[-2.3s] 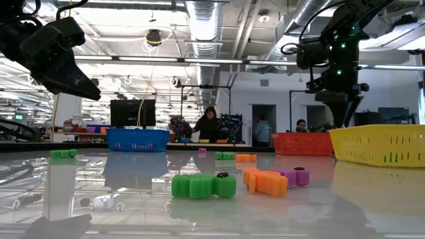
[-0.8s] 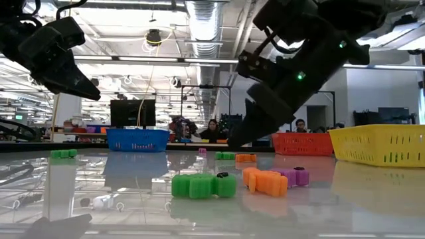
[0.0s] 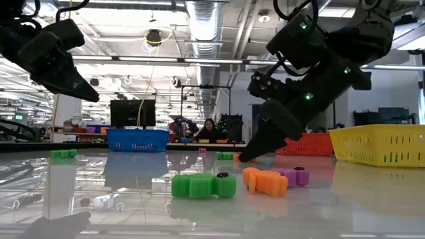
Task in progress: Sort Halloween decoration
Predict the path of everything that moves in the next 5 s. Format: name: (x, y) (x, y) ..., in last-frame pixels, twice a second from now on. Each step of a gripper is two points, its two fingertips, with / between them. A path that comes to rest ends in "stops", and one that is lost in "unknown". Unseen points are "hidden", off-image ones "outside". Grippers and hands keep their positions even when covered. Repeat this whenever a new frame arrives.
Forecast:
orange toy: (244, 158) (187, 124) (146, 105) (144, 124) hidden hidden hidden hidden hidden hidden hidden
robot's right gripper: (244, 164)/(245, 163) (192, 112)/(194, 114) (142, 106)/(145, 106) (146, 125)/(150, 126) (143, 122)/(152, 124) (204, 81)/(204, 93) (349, 46)/(334, 66) outside outside outside outside

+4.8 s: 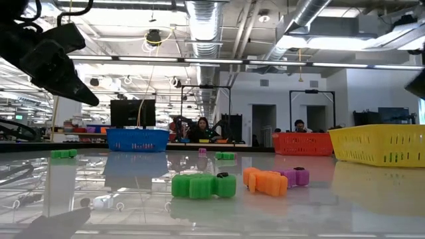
robot's right gripper: outside outside outside outside outside (310, 102)/(308, 102) (284, 111)/(286, 111) (294, 118)/(300, 117) (293, 122)/(299, 121) (205, 86)/(216, 87) (190, 115)/(204, 117)

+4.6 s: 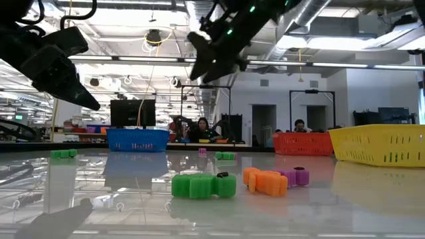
robot's left gripper: (100, 107)/(99, 106) (102, 105)/(101, 104) (102, 105)/(100, 104) (102, 105)/(100, 104) (82, 90)/(70, 78) outside outside outside outside outside outside
robot's right gripper: (194, 82)/(206, 84) (193, 126)/(207, 128) (200, 139)/(215, 141) (199, 144)/(213, 144) (196, 137)/(209, 136) (207, 65)/(217, 66) (228, 6)/(238, 13) (225, 35)/(236, 39) (233, 45)/(243, 47) (242, 43)/(250, 44) (242, 42)/(250, 44)

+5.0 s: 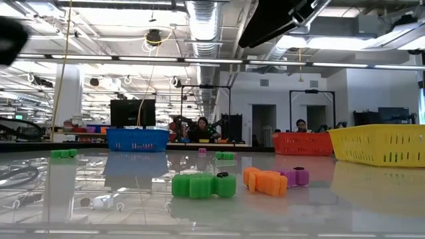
purple toy: hidden hidden (273, 96) (294, 118) hidden hidden hidden hidden hidden hidden hidden
robot's left gripper: outside (199, 76)/(199, 76) (275, 95)/(275, 95) (298, 117)/(298, 117) (291, 121)/(297, 116) (224, 92)/(227, 88) (155, 87)/(154, 81) (134, 82)/(128, 76) (128, 91)/(122, 84) stops
robot's right gripper: (242, 42)/(250, 44) (280, 69)/(287, 66) (334, 76)/(340, 67) (336, 69)/(341, 59) (334, 68)/(339, 59) (330, 69)/(336, 61) (304, 78)/(311, 70) (235, 89)/(245, 91) (198, 68)/(200, 84) (217, 131)/(222, 128) (200, 126)/(213, 127)

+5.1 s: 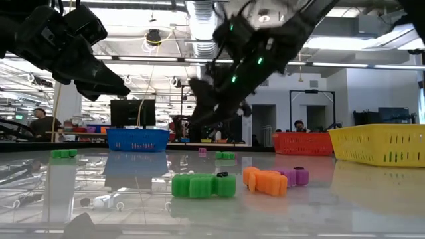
purple toy: (230, 155) hidden hidden hidden hidden (244, 86) (283, 115) hidden hidden hidden hidden
robot's left gripper: (129, 92)/(123, 85) (125, 99)/(119, 92) (125, 99)/(120, 92) (125, 99)/(120, 92) (120, 108)/(114, 103) (118, 109)/(112, 104) (118, 109)/(112, 103) (118, 110)/(112, 103) (118, 110)/(112, 104) (120, 109)/(114, 103) (120, 106)/(114, 99)
robot's right gripper: (192, 122)/(205, 126) (214, 154)/(227, 154) (221, 161)/(235, 158) (223, 158)/(224, 158) (176, 78)/(176, 78) (220, 78)/(220, 78) (282, 116)/(282, 116) (290, 130)/(294, 129) (261, 96)/(266, 98) (235, 82)/(235, 89) (288, 66)/(280, 86)

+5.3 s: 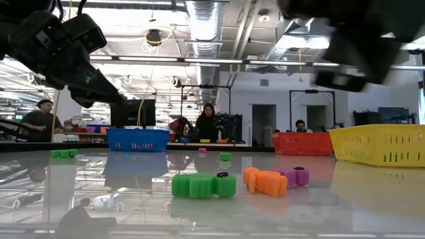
purple toy: hidden hidden hidden hidden (407, 85) (312, 97) (292, 145) (293, 157) (293, 157) (293, 157) (290, 148)
robot's right gripper: (402, 17)/(372, 64) outside outside outside outside (300, 81)/(300, 81) (287, 106)/(287, 106) (288, 121)/(290, 123) (282, 125)/(290, 129) (284, 160)/(294, 160) (287, 150)/(287, 150)

